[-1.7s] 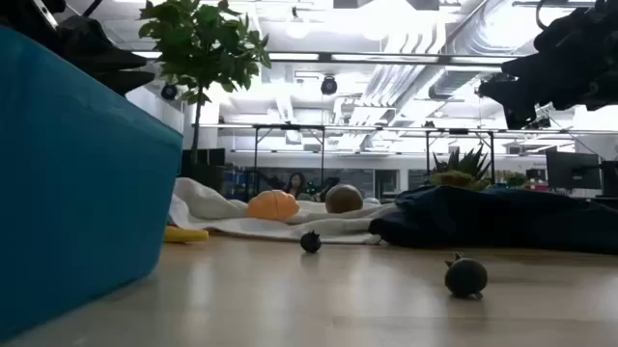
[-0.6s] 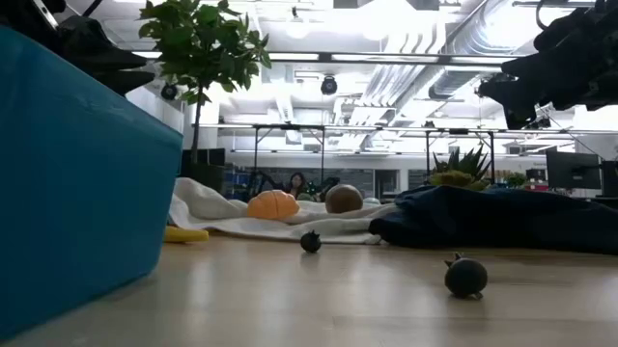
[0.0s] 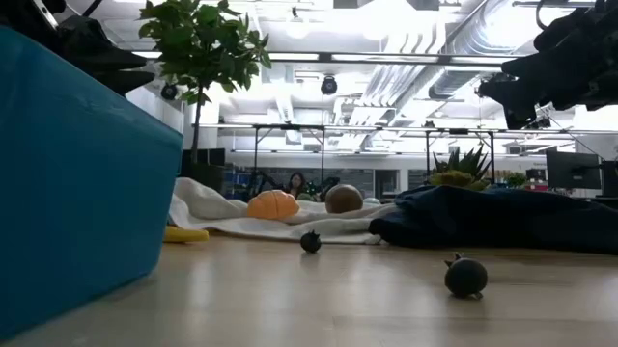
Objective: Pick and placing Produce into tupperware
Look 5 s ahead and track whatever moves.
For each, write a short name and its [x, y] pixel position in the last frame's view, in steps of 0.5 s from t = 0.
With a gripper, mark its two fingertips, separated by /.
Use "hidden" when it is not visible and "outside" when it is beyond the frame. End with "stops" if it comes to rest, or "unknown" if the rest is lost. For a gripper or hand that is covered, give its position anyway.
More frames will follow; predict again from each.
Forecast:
robot's left gripper: [153, 67]/[147, 55] [153, 67]/[147, 55] [153, 67]/[147, 55] [152, 68]/[148, 54] [151, 68]/[149, 54] [152, 69]/[149, 54] [152, 69]/[149, 54] [152, 69]/[149, 54] [152, 69]/[149, 54] [152, 69]/[150, 54] outside
robot's right gripper: [499, 71]/[480, 89] [499, 71]/[480, 90] [499, 71]/[480, 90] [500, 69]/[481, 90] [483, 46]/[476, 78] [475, 58]/[471, 87] [475, 72]/[473, 102] [476, 73]/[474, 103] [485, 34]/[482, 46] outside outside

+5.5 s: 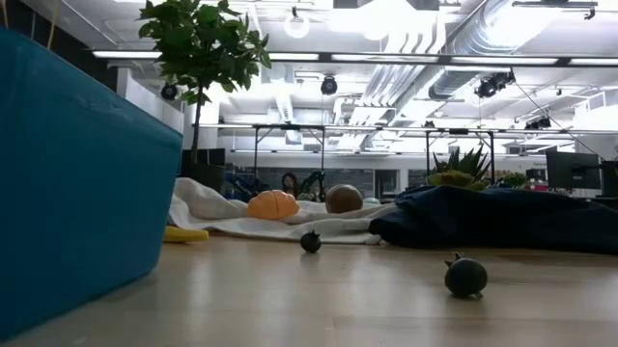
robot's right gripper: outside outside [466, 38]/[469, 42] [482, 58]/[486, 61] [507, 44]/[522, 53] [550, 43]/[567, 53] outside outside outside stops

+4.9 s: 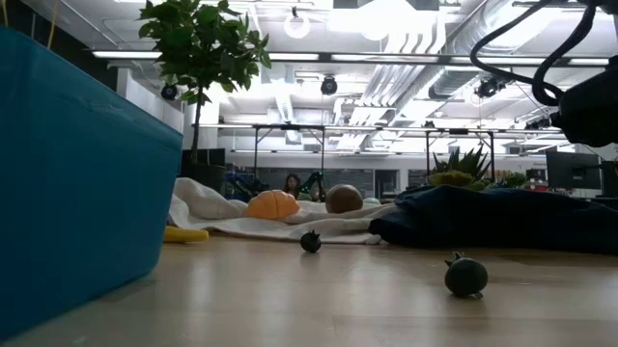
robot's right gripper: outside outside outside outside [606, 160]/outside [350, 2]/[356, 19] outside outside stops

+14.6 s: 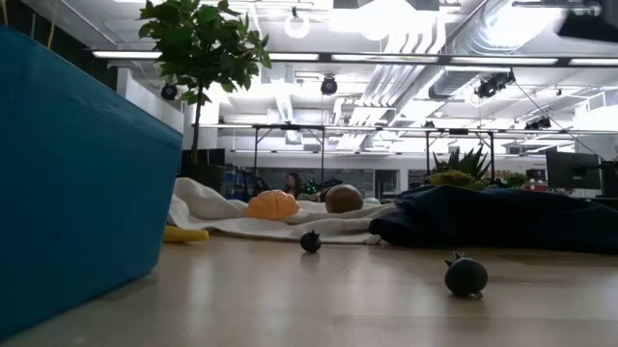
robot's right gripper: outside outside outside outside outside outside outside outside outside outside [466, 55]/[442, 80]

